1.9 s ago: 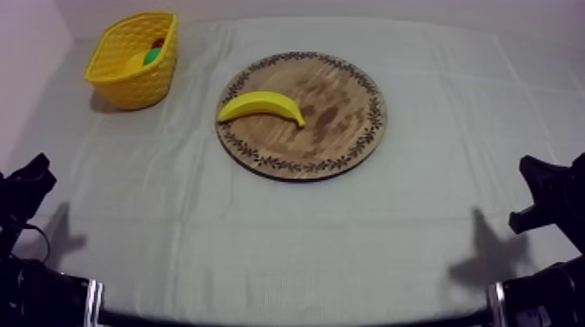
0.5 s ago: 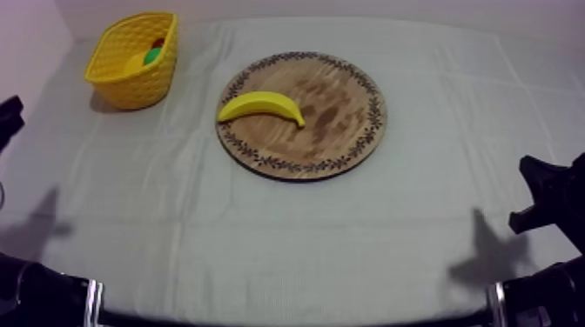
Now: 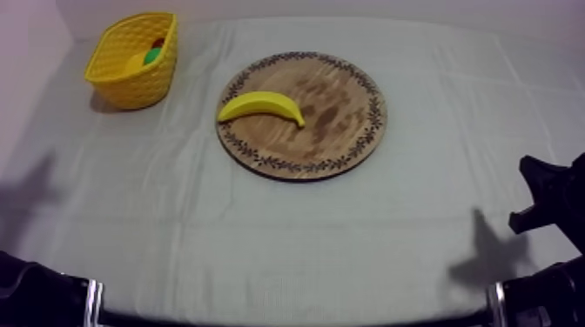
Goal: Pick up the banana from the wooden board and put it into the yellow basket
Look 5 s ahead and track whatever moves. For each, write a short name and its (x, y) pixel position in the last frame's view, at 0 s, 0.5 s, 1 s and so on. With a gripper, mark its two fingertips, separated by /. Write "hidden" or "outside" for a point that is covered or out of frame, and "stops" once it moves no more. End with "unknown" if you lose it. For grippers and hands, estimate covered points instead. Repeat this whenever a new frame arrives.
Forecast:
robot's left gripper: outside outside outside outside (212, 13)/(212, 13) (209, 14)/(215, 31) (196, 3)/(212, 57) (212, 51)/(223, 104) (236, 75)/(247, 125) (249, 75)/(262, 119) (256, 83)/(268, 122)

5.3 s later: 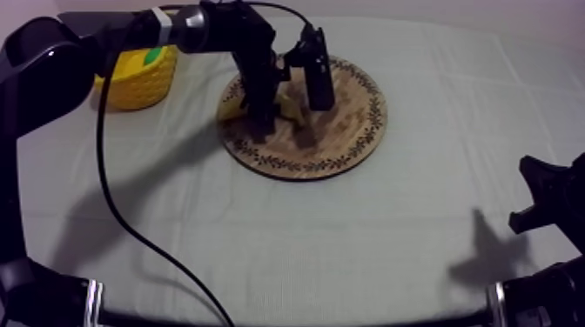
yellow banana: (261, 107) (263, 103) (261, 84) (197, 62) (133, 39) (81, 21) (87, 25) (105, 39) (118, 51) (123, 57) (129, 63)
robot's left gripper: (257, 84)/(268, 122) (262, 93)/(266, 111) (255, 74)/(261, 91) (195, 33)/(205, 51) outside (74, 10)/(93, 11) (82, 20)/(100, 20) (101, 38)/(117, 38) (114, 43)/(135, 43) (104, 36)/(148, 38) (84, 16)/(104, 16)

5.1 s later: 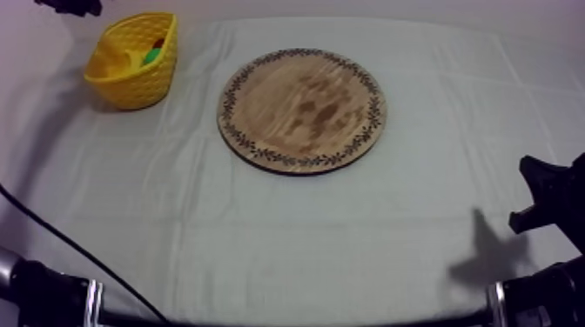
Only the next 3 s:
robot's left gripper: (78, 11)/(94, 11) (42, 11)/(50, 11) (6, 44)/(6, 44) (5, 92)/(5, 92) (40, 147)/(40, 147) (47, 160)/(47, 160) (46, 160)/(46, 160)

